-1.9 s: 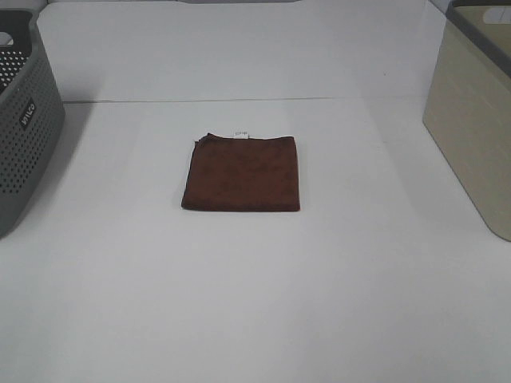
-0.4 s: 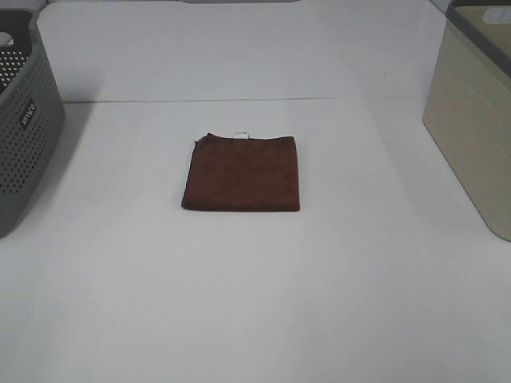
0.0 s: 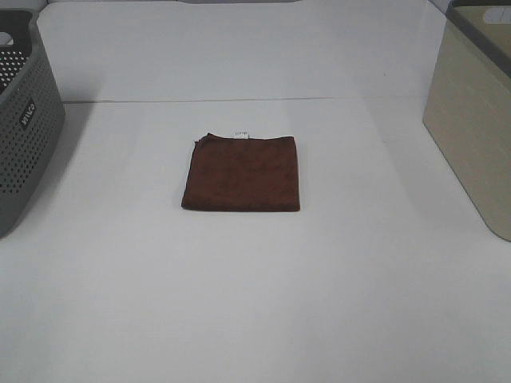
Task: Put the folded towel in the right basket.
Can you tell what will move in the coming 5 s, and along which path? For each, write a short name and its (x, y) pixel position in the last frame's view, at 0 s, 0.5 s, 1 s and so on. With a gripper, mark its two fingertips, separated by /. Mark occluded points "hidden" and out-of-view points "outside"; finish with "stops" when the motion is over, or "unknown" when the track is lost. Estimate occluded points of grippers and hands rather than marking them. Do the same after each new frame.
black robot gripper: outside outside outside outside outside outside (370, 63)/(437, 65) (313, 101)/(370, 113) (285, 140)/(328, 164) (275, 160)/(314, 179) (266, 163)/(300, 177)

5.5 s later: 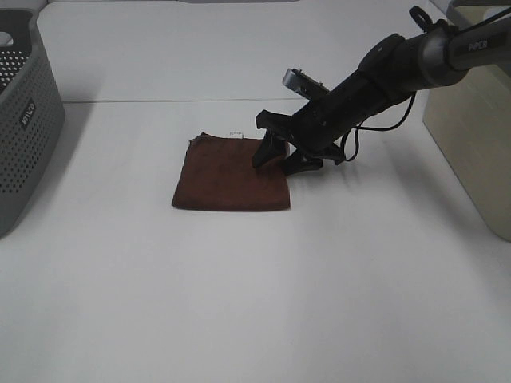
folded brown towel: (234, 174) (225, 174) (249, 157) (323, 103) (404, 57) (456, 51) (501, 46) hidden hidden hidden hidden
black robot gripper: (255, 166)/(286, 173) (261, 167)/(266, 170) (277, 124)/(280, 127) (341, 56)/(344, 59) (406, 2)/(410, 6) outside outside outside outside outside outside

